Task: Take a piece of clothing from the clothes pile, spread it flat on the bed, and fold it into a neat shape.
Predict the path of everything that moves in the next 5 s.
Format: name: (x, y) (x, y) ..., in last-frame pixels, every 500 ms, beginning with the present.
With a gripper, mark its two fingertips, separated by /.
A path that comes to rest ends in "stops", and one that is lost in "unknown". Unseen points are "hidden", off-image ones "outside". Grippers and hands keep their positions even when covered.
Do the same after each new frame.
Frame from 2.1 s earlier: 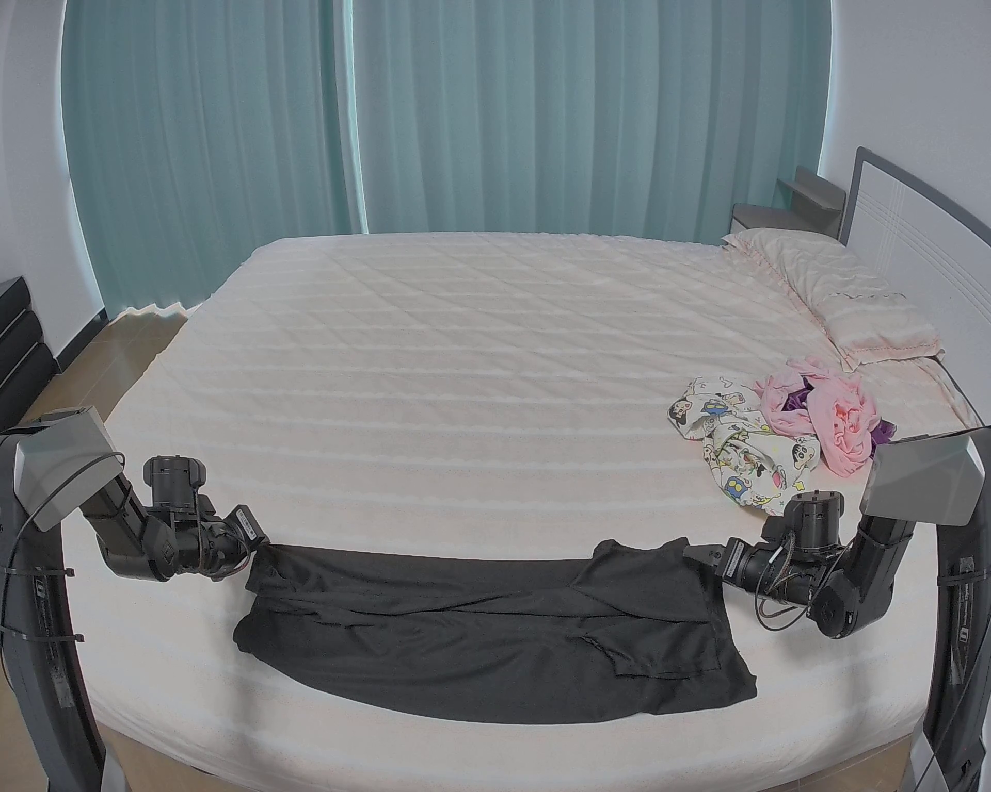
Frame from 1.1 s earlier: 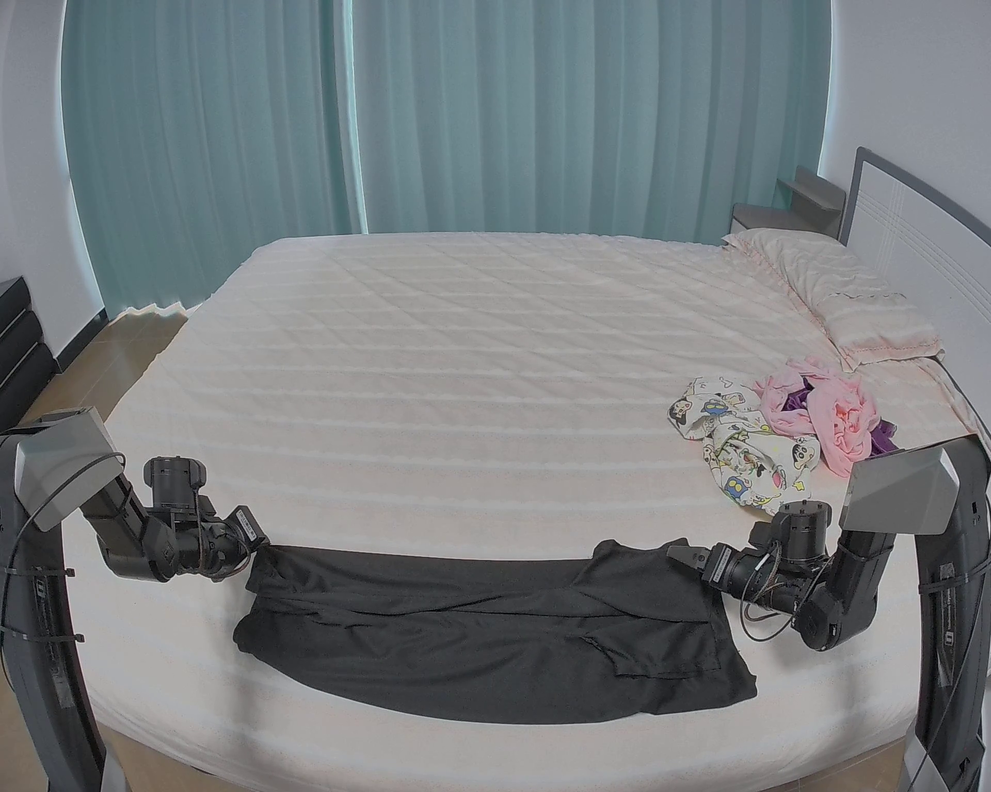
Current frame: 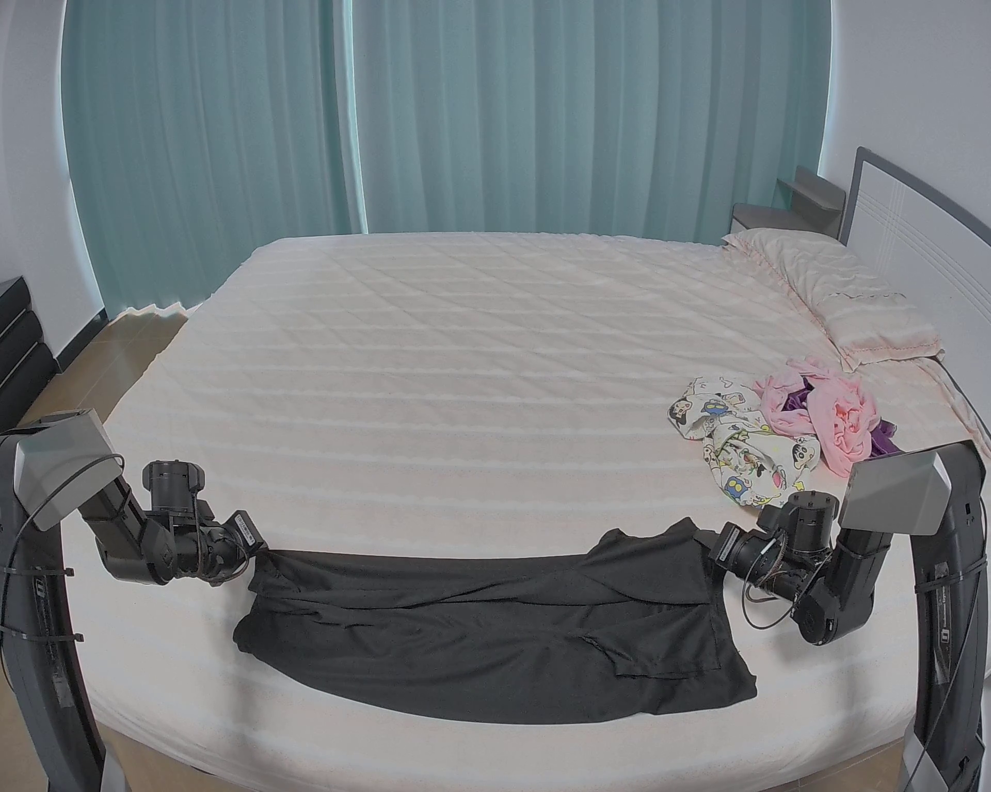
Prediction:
robot's left gripper: (262, 548)/(264, 546) (242, 560)/(281, 522) (242, 559)/(283, 516) (231, 622)/(279, 609) (237, 633)/(271, 625) (236, 669)/(239, 669) (214, 671)/(234, 671) (203, 618)/(252, 592) (244, 564)/(292, 534) (256, 579)/(297, 556) (263, 550)/(266, 547)
robot's right gripper: (700, 532)/(702, 533) (684, 523)/(721, 546) (693, 517)/(729, 541) (693, 517)/(729, 541) (691, 517)/(728, 541) (691, 518)/(728, 541) (691, 517)/(728, 541) (688, 519)/(725, 542) stops

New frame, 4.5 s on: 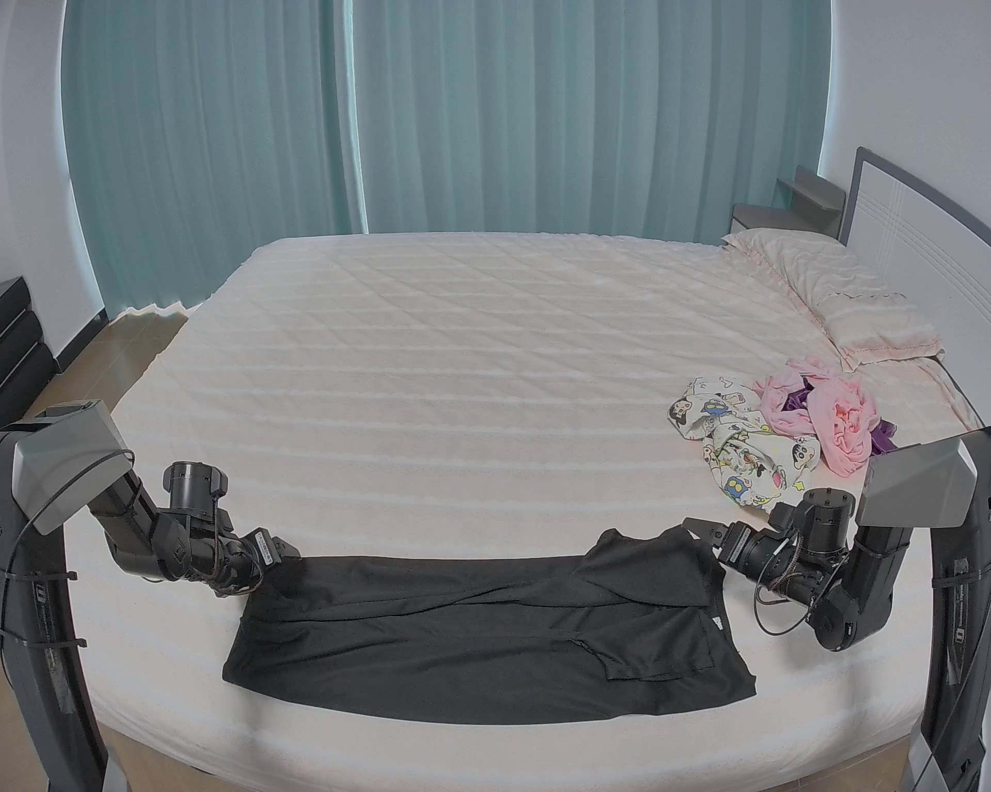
robot's left gripper: (256, 579)/(297, 556) (263, 550)/(266, 547) (258, 536)/(262, 532) (245, 570)/(284, 530) (253, 585)/(301, 556) (270, 574)/(274, 572) (260, 554)/(262, 552) (253, 539)/(255, 537) (253, 538)/(255, 536) (251, 537)/(253, 535) (245, 517)/(247, 515)
robot's right gripper: (687, 521)/(724, 544) (684, 523)/(721, 546) (683, 524)/(720, 547) (682, 527)/(719, 549) (682, 528)/(719, 550) (677, 531)/(716, 553) (663, 572)/(705, 593) (664, 580)/(707, 601) (664, 578)/(703, 596) (685, 575)/(688, 576) (694, 536)/(696, 538)

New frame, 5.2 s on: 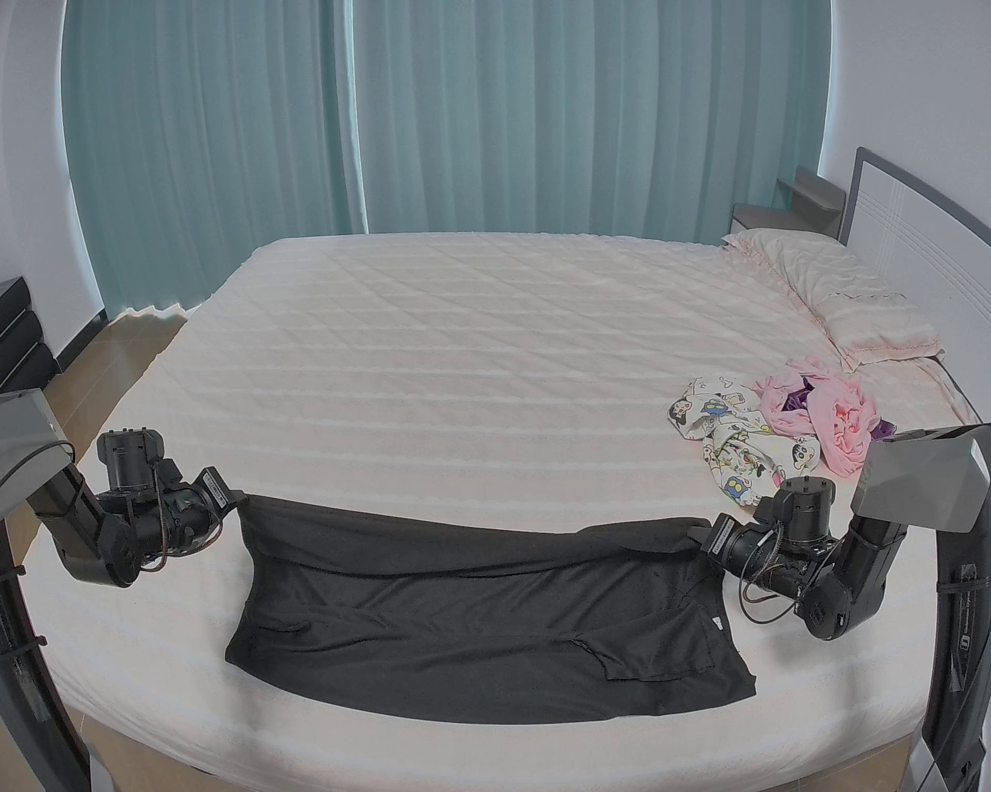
black garment: (485, 614) (488, 621) (491, 628) (492, 632) (492, 633) (493, 629) (493, 611) (494, 594) (494, 583) stops
robot's left gripper: (241, 499)/(243, 496) (235, 489)/(237, 486) (239, 528)/(241, 526) (244, 573)/(247, 572) (222, 605)/(269, 588) (221, 583)/(262, 552) stops
robot's right gripper: (693, 530)/(696, 532) (694, 522)/(697, 524) (693, 555)/(696, 557) (692, 595)/(695, 595) (672, 600)/(713, 606) (676, 592)/(719, 603) (666, 613)/(709, 622) (665, 614)/(708, 623) (661, 598)/(705, 610) (683, 611)/(685, 612) (693, 611)/(695, 612)

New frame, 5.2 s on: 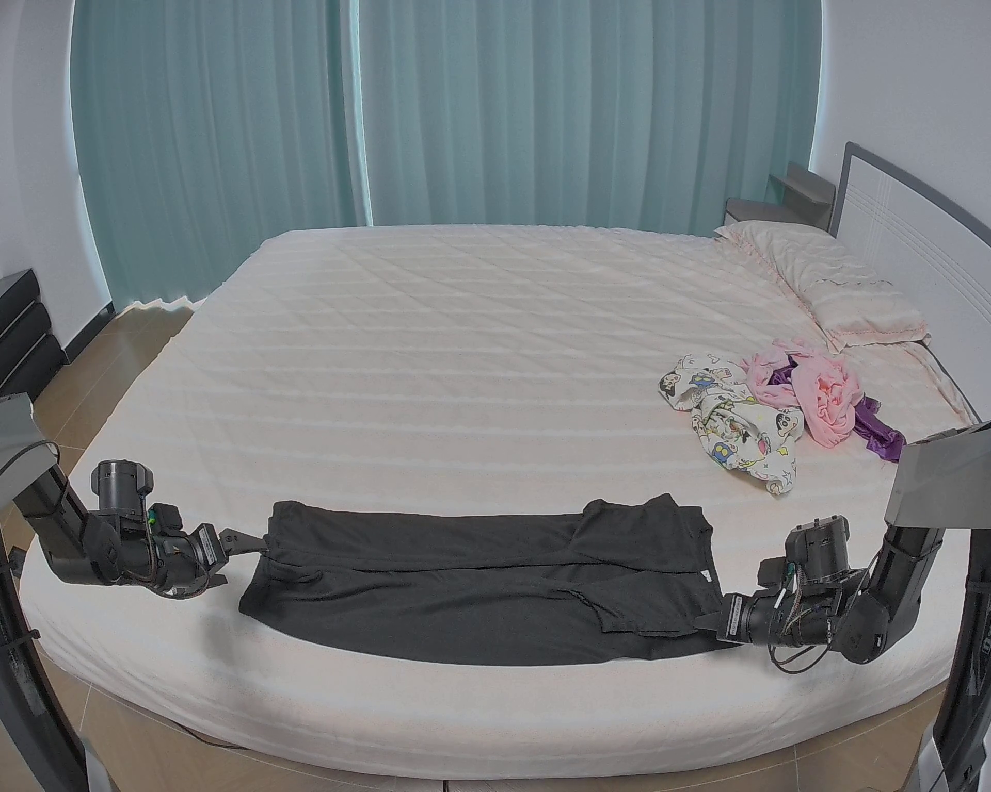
black garment: (494, 583) (494, 583) (494, 583) (494, 583) (494, 584) (494, 585) (493, 585) (492, 593) (492, 632) (492, 645) (492, 647)
robot's left gripper: (224, 579)/(264, 547) (225, 580)/(264, 548) (225, 582)/(265, 551) (233, 590)/(279, 566) (236, 603)/(282, 585) (247, 625)/(250, 624) (228, 619)/(247, 615) (216, 590)/(262, 562) (217, 593)/(265, 569) (234, 612)/(286, 600) (250, 622)/(305, 615)
robot's right gripper: (697, 620)/(700, 621) (675, 624)/(720, 631) (675, 571)/(719, 591) (678, 564)/(722, 584) (676, 566)/(720, 586) (676, 567)/(721, 587) (676, 566)/(721, 586) (676, 566)/(721, 586) (684, 553)/(728, 575) stops

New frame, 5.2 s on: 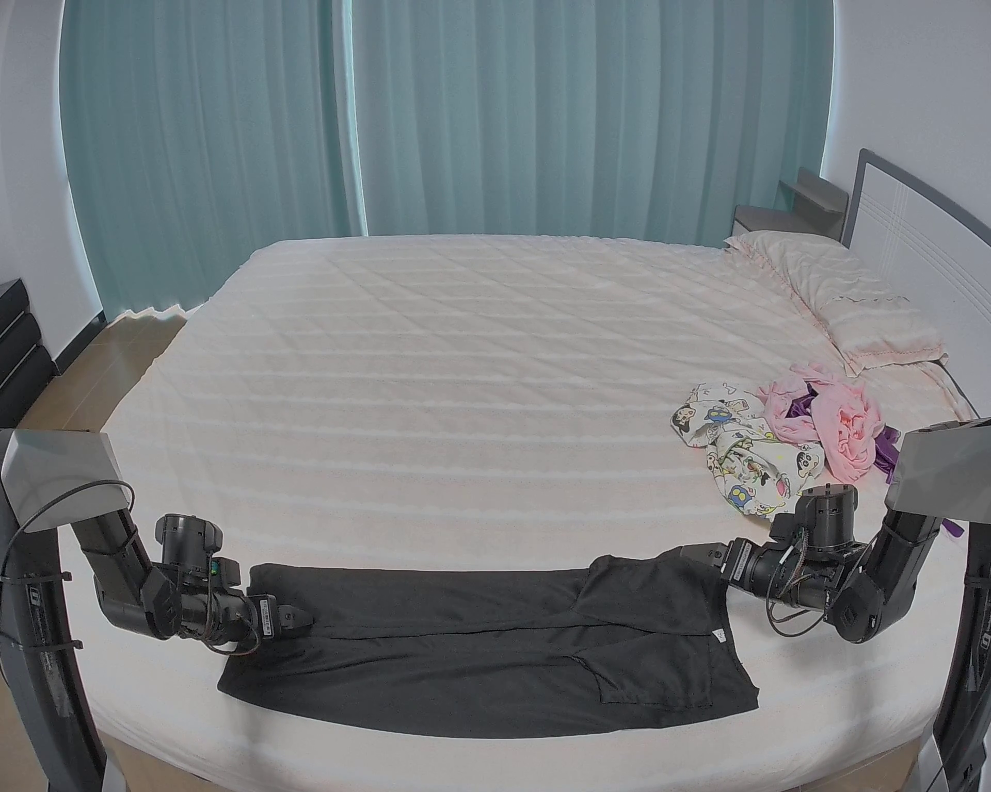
black garment: (492, 647) (492, 647) (492, 650) (492, 650) (491, 650) (491, 650) (491, 650) (490, 650) (471, 650) (436, 649) (412, 649)
robot's left gripper: (255, 627)/(311, 623) (271, 636)/(306, 634) (276, 623)/(281, 622) (248, 622)/(302, 614) (253, 621)/(306, 613) (249, 627)/(302, 619) (262, 630)/(313, 625) (271, 624)/(275, 624) (244, 614)/(248, 614) (192, 591)/(196, 591) (167, 579)/(171, 577)

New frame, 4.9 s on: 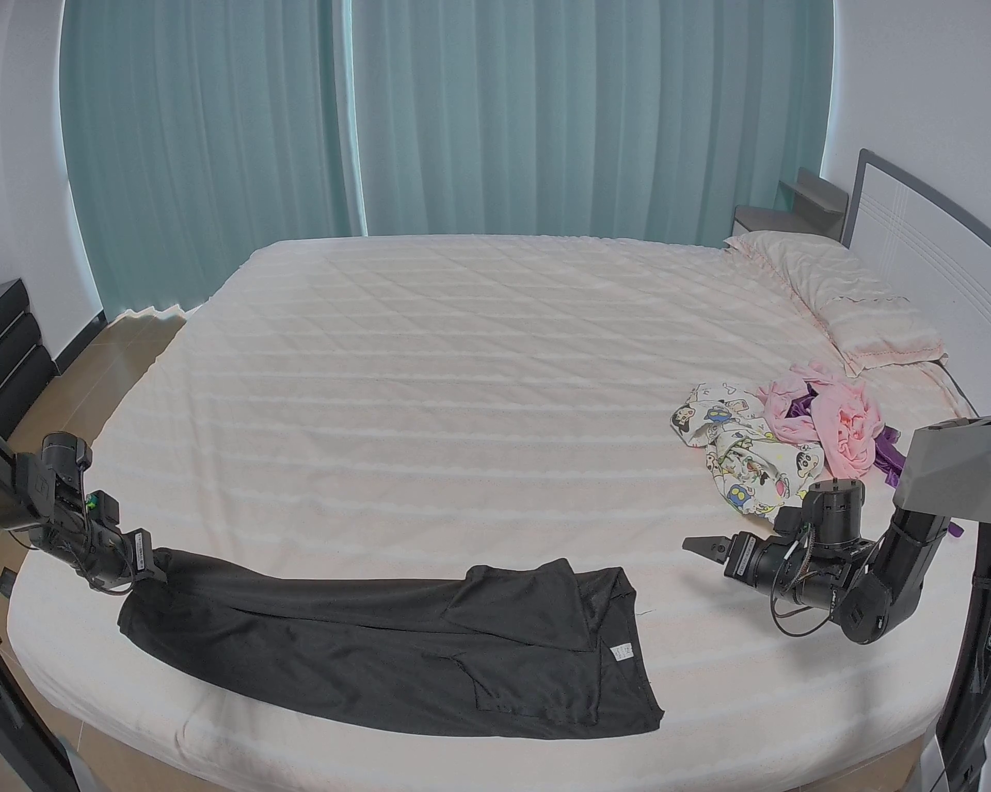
black garment: (406, 648) (437, 651) (472, 651) (452, 654) (432, 656) (414, 663) (405, 666) (406, 659) (413, 650) (426, 640) (439, 630)
robot's left gripper: (161, 582)/(165, 580) (255, 585)/(261, 584) (390, 581)/(397, 579) (418, 586)/(425, 584) (428, 595)/(435, 594) (438, 601)/(445, 600) (446, 618)/(479, 609) (407, 628)/(492, 600) (343, 666)/(411, 624) (337, 661)/(400, 619) (324, 667)/(385, 627)
robot's right gripper: (686, 541)/(730, 563) (687, 535)/(731, 557) (688, 531)/(732, 553) (686, 532)/(730, 553) (686, 532)/(730, 553) (686, 533)/(730, 554) (684, 535)/(728, 556) (684, 536)/(728, 557) (659, 554)/(706, 573) (640, 575)/(689, 591) (615, 589)/(669, 599)

